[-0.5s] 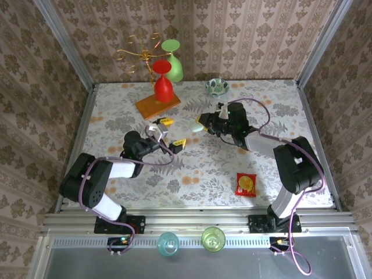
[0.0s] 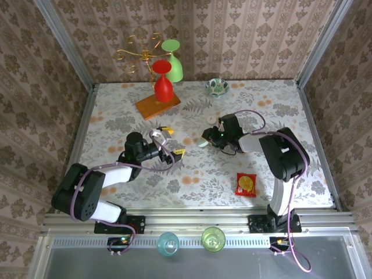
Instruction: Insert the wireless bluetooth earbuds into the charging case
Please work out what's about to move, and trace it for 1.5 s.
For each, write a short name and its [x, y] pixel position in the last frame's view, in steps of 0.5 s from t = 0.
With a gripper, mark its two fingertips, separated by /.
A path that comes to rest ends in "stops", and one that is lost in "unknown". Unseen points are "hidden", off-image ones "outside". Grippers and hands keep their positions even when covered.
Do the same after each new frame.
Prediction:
robot's left gripper: [174, 132]/[184, 149] [165, 129]/[178, 144] [119, 122]/[141, 127] [113, 135]/[133, 136]
robot's right gripper: [203, 136]/[206, 138] [207, 133]/[219, 139] [238, 115]/[260, 115] [251, 133]/[271, 134]

